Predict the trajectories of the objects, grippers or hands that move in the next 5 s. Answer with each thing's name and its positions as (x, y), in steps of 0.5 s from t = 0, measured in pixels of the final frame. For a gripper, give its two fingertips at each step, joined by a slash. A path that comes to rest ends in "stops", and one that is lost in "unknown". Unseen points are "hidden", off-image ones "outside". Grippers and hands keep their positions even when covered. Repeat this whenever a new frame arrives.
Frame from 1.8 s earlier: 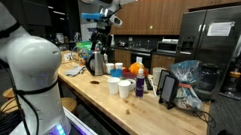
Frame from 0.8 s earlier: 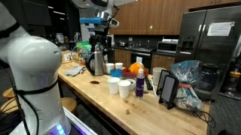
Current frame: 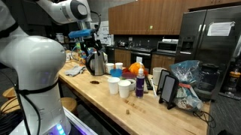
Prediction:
gripper: (99, 56)/(88, 57) (92, 53)/(82, 55) (84, 54)/(73, 57) (82, 54)/(71, 56) (75, 52)/(64, 54) (75, 52)/(64, 55) (81, 57)/(71, 61) (85, 58)/(77, 64) (86, 56)/(79, 62) (87, 57)/(81, 63) (87, 57)/(81, 64)

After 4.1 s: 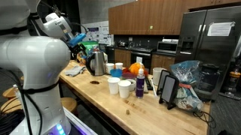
gripper: (87, 56)/(80, 62) (87, 57)/(81, 63) (88, 57)/(81, 64) (88, 57)/(82, 64) (89, 58)/(83, 64) (89, 58)/(83, 64) (89, 58)/(83, 64) (88, 57)/(82, 63) (87, 53)/(82, 60) (90, 53)/(84, 59) (91, 54)/(85, 60)

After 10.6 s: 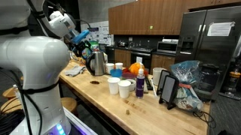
gripper: (92, 53)/(85, 59) (93, 49)/(87, 57) (92, 53)/(85, 60) (90, 52)/(83, 59) (86, 53)/(80, 60) (89, 56)/(83, 63) (89, 55)/(84, 61) (88, 52)/(84, 59) (88, 55)/(84, 62) stops

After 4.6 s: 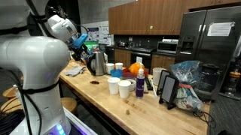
gripper: (89, 55)/(84, 62) (90, 55)/(85, 62) (91, 55)/(86, 62) (91, 56)/(86, 63) (91, 56)/(86, 63) (91, 56)/(86, 63) (91, 56)/(87, 63) (91, 56)/(87, 62) (91, 56)/(87, 62) (92, 51)/(88, 57) (96, 44)/(92, 51)

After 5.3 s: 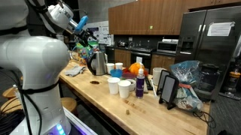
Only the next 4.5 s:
gripper: (96, 40)/(93, 47) (92, 35)/(91, 43) (94, 38)/(92, 46) (91, 42)/(88, 48) (90, 39)/(86, 45) (91, 37)/(86, 41) (91, 38)/(86, 43) (90, 40)/(85, 45) (92, 42)/(86, 46) (96, 42)/(90, 46)

